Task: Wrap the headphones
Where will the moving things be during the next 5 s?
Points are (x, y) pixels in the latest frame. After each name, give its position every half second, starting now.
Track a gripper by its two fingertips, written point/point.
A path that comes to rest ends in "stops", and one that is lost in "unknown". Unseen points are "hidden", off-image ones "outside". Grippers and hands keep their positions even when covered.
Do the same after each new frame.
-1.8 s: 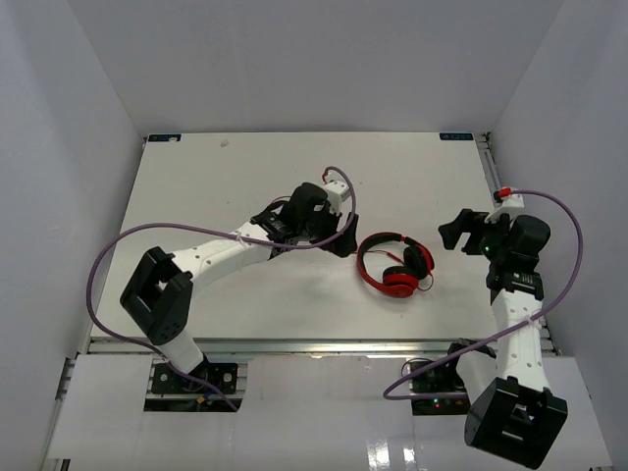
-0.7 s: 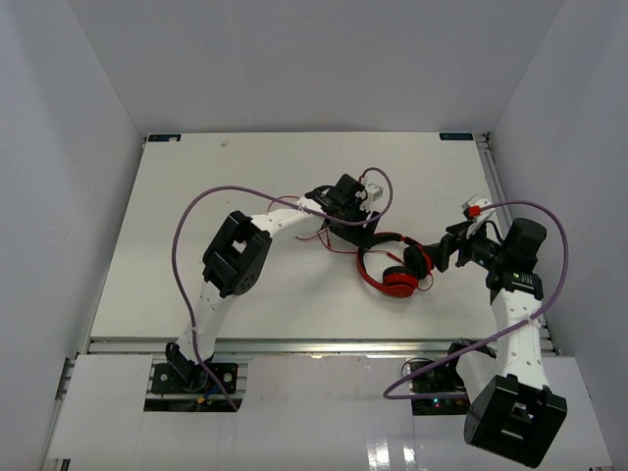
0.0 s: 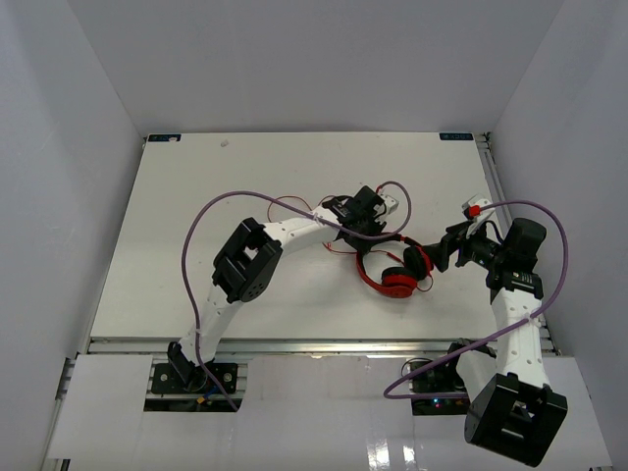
red and black headphones: (395, 265) (385, 267) (304, 212) (302, 192) (300, 171) (303, 140) (305, 108) (304, 101) (291, 99) (288, 122) (311, 187)
thin red headphone cable: (332, 238) (329, 238) (324, 224) (319, 220) (316, 216) (316, 206) (316, 196) (316, 197) (323, 205) (338, 216) (366, 220)
robot's left gripper: (363, 247)/(369, 252) (354, 250)/(357, 251) (272, 205)/(275, 206) (254, 194)/(257, 193) (261, 172)/(264, 172) (267, 149)/(269, 148) (273, 129)/(276, 127) (276, 124)/(277, 121) (261, 118)/(263, 116) (250, 143)/(252, 141) (273, 176)/(276, 176)
robot's right gripper: (422, 246)/(445, 229) (421, 247)/(443, 229) (402, 239)/(414, 211) (359, 251)/(362, 221) (340, 227)/(351, 200) (313, 218)/(325, 195) (303, 211)/(314, 189) (296, 204)/(301, 192) (293, 229)/(293, 229) (358, 220)/(358, 219) (379, 179)/(379, 179)

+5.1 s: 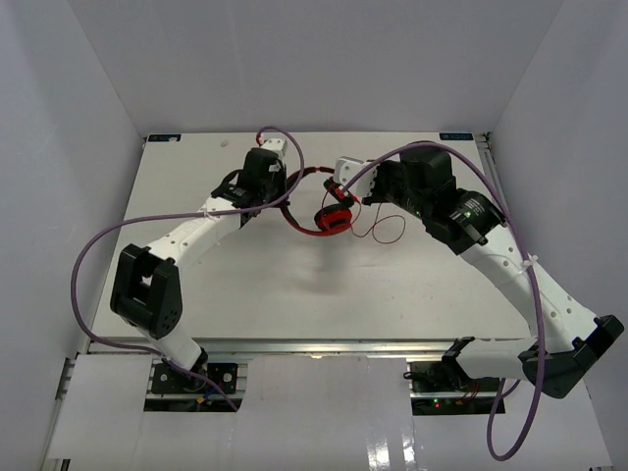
red and black headphones: (318, 201) (334, 235) (338, 246) (347, 262) (351, 266) (356, 268) (357, 234) (361, 186) (330, 132) (297, 119) (310, 184)
thin red headphone cable: (371, 218) (353, 228) (380, 224) (384, 224) (383, 224) (382, 224) (382, 235) (373, 213) (352, 194) (330, 189) (343, 214)
robot's left gripper: (283, 194)/(286, 194) (305, 217)/(307, 218) (312, 221)/(314, 223) (324, 232)/(325, 234) (327, 235)/(329, 237) (335, 239)/(336, 241) (328, 205)/(330, 207) (323, 161)/(326, 162) (283, 126)/(287, 126) (243, 109)/(246, 108) (264, 181)/(267, 181)
robot's right gripper: (373, 167)/(373, 167) (370, 169)/(370, 169) (391, 163)/(391, 162) (382, 172)/(382, 172) (377, 168)/(377, 168) (373, 170)/(373, 170) (355, 202)/(356, 201) (334, 226)/(334, 217) (341, 248)/(340, 239) (337, 250)/(337, 250) (359, 189)/(359, 189)

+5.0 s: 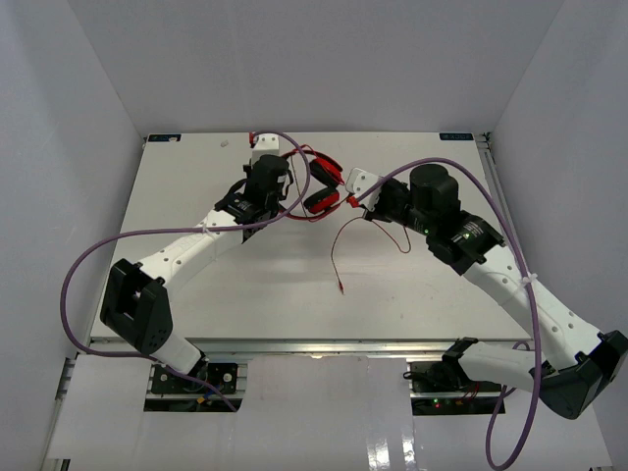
red and black headphones: (310, 184) (334, 222) (350, 212) (346, 163) (331, 131) (324, 119) (326, 159) (339, 228) (346, 251) (347, 249) (345, 244)
thin red headphone cable: (343, 214) (354, 231) (355, 224) (351, 197) (345, 168) (336, 151) (336, 181) (345, 231) (356, 241) (354, 240) (354, 236)
robot's left gripper: (264, 181)/(267, 181) (308, 224)/(311, 225) (318, 206)/(321, 207) (309, 157)/(312, 157) (292, 141)/(295, 139) (282, 136)/(285, 134) (282, 152)/(285, 151) (306, 216)/(309, 217) (325, 227)/(327, 229) (323, 222)/(325, 224) (321, 214)/(323, 216)
robot's right gripper: (359, 189)/(359, 189) (370, 179)/(371, 176) (349, 219)/(350, 216) (342, 240)/(342, 236) (340, 246)/(339, 244) (340, 256)/(339, 255) (342, 250)/(342, 250) (378, 217)/(378, 217) (383, 212)/(384, 210) (367, 227)/(369, 223) (356, 235)/(360, 223)

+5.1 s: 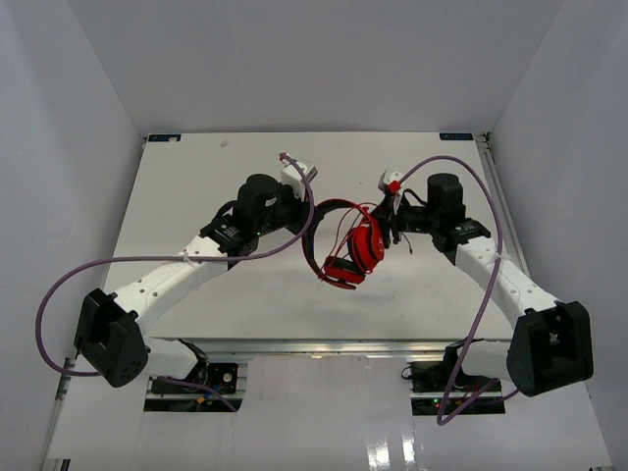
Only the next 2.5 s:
red and black headphones: (344, 243) (352, 222) (341, 204) (337, 218) (339, 214) (334, 215)
thin red headphone cable: (354, 235) (352, 214) (342, 201) (336, 215) stops
robot's left gripper: (321, 213)/(323, 214) (322, 198)/(325, 199) (303, 195)/(306, 195) (299, 233)/(301, 231) (306, 234)/(309, 233) (296, 235)/(306, 230)
robot's right gripper: (356, 235)/(360, 221) (351, 241)/(351, 239) (349, 250)/(349, 250) (346, 260)/(346, 260) (352, 258)/(353, 258) (364, 256)/(370, 253)

